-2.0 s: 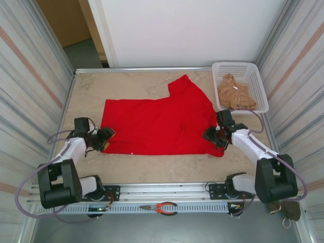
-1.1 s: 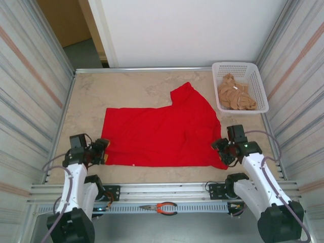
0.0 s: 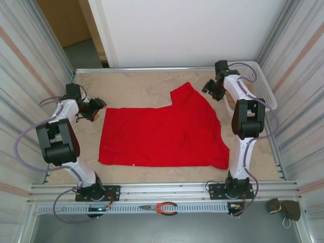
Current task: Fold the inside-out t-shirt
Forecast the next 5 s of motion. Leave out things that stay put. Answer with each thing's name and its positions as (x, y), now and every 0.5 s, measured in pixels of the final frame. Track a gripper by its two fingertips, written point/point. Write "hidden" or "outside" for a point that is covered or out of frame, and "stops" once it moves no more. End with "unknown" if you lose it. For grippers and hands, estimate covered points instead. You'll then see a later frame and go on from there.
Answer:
robot's left gripper: (99, 115)/(106, 107) (101, 111)/(109, 105) (107, 111)/(116, 107) (112, 111)/(113, 111) (112, 111)/(113, 111) (112, 111)/(113, 111) (111, 109)/(111, 109) (111, 107)/(111, 107) (110, 106)/(110, 106) (108, 108)/(108, 108) (106, 116)/(106, 116)
robot's right gripper: (205, 93)/(213, 98) (190, 83)/(198, 87) (186, 83)/(194, 87) (186, 82)/(194, 85) (186, 83)/(193, 86) (189, 84)/(189, 84) (194, 81)/(194, 81) (198, 80)/(198, 80) (203, 86)/(203, 86) (206, 93)/(206, 93) (213, 114)/(213, 114)

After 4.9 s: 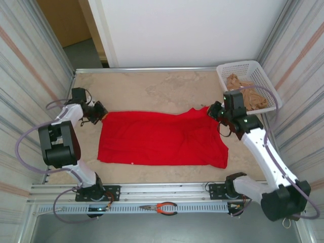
robot's left gripper: (107, 114)/(108, 114) (104, 125)/(107, 122) (105, 118)/(110, 111) (112, 123)/(119, 118) (113, 128)/(119, 122) (113, 126)/(119, 121) (112, 117)/(118, 111) (105, 125)/(112, 120) (107, 130)/(110, 128) (109, 125)/(109, 125) (105, 118)/(111, 113)
robot's right gripper: (211, 109)/(211, 109) (213, 137)/(214, 138) (203, 128)/(212, 132) (186, 131)/(196, 132) (190, 133)/(190, 133) (185, 156)/(196, 156) (198, 134)/(203, 136) (203, 126)/(213, 130) (204, 127)/(206, 128) (212, 130)/(212, 130) (209, 127)/(217, 132)

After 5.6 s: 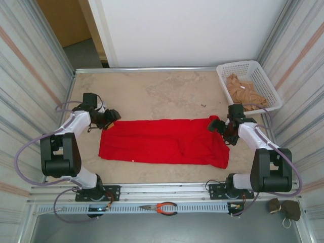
red t-shirt: (165, 141) (165, 141) (165, 141) (164, 141) (165, 140) (174, 138) (163, 137) (157, 138) (152, 139) (150, 139) (149, 139)
robot's left gripper: (114, 124)/(120, 119) (115, 123)/(121, 118) (115, 123)/(121, 117) (115, 123)/(121, 117) (114, 123)/(120, 118) (124, 127)/(129, 122) (127, 131)/(133, 126) (130, 129)/(135, 124) (131, 128)/(137, 124) (132, 127)/(137, 122) (117, 112)/(122, 106)
robot's right gripper: (210, 130)/(225, 139) (209, 137)/(225, 144) (208, 135)/(219, 142) (206, 135)/(219, 142) (213, 136)/(213, 137) (213, 129)/(214, 129) (185, 122)/(185, 122) (163, 127)/(163, 127) (152, 127)/(152, 127) (138, 128)/(147, 131) (137, 133)/(152, 134)

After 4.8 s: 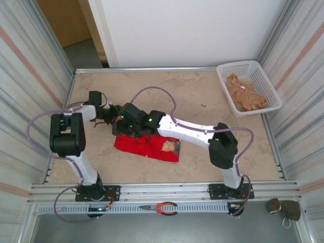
red t-shirt: (149, 139) (149, 139) (149, 139) (149, 138) (149, 138) (149, 138) (150, 137) (150, 136) (151, 136) (161, 137) (168, 140)
robot's left gripper: (122, 119)/(127, 114) (117, 113)/(121, 107) (117, 117)/(121, 111) (116, 114)/(121, 108) (112, 113)/(116, 107) (133, 139)/(138, 134) (134, 147)/(141, 142) (133, 142)/(139, 138) (134, 141)/(140, 136) (137, 130)/(143, 125) (146, 108)/(152, 105)
robot's right gripper: (116, 131)/(129, 132) (160, 137)/(175, 139) (159, 135)/(165, 136) (126, 134)/(131, 134) (137, 130)/(147, 130) (158, 127)/(170, 128) (150, 120)/(151, 120) (132, 112)/(140, 115) (157, 121)/(166, 124) (175, 131)/(183, 137) (182, 136)/(193, 143)

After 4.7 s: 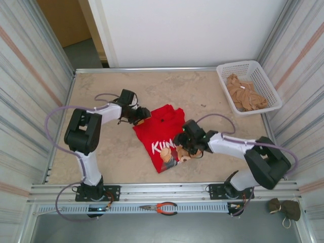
robot's left gripper: (144, 121)/(150, 117) (141, 103)/(147, 100) (140, 119)/(146, 116) (148, 115)/(155, 114) (148, 116)/(155, 116) (148, 119)/(155, 118) (152, 119)/(152, 119) (149, 114)/(149, 114) (148, 113)/(148, 113) (140, 110)/(146, 108) (142, 122)/(148, 121)
robot's right gripper: (176, 142)/(185, 148) (192, 114)/(203, 121) (184, 117)/(194, 119) (180, 116)/(188, 115) (179, 114)/(186, 113) (180, 117)/(184, 116) (183, 114)/(183, 114) (185, 107)/(185, 107) (180, 108)/(184, 108) (179, 115)/(187, 115) (181, 139)/(189, 139)

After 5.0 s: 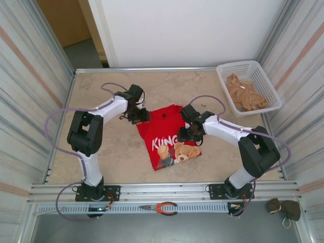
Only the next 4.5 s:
robot's left gripper: (142, 123)/(148, 121) (144, 124)/(145, 124) (150, 114)/(151, 114) (145, 119)/(147, 116) (142, 109)/(149, 104) (142, 119)/(151, 115) (148, 119)/(149, 119) (151, 116)/(151, 116) (140, 116)/(146, 112) (154, 114)/(161, 110)
robot's right gripper: (181, 139)/(189, 139) (181, 142)/(190, 142) (182, 146)/(192, 146) (181, 145)/(192, 147) (188, 125)/(194, 126) (183, 143)/(188, 143) (185, 146)/(190, 147) stops

